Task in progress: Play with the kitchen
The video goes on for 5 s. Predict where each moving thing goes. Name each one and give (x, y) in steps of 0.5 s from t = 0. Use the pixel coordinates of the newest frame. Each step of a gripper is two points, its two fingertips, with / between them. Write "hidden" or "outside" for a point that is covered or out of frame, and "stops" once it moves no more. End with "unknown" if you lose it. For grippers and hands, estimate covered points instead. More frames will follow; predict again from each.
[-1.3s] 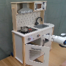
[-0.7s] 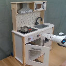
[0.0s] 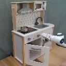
white robot gripper: (41, 34)/(44, 37) (40, 34)/(42, 37) (39, 34)/(41, 37) (38, 34)/(40, 38) (38, 35)/(39, 37) (38, 35)/(39, 36) (37, 35)/(39, 36) (37, 36)/(39, 36) (37, 36)/(40, 36) (38, 36)/(40, 35) (37, 37)/(40, 35)

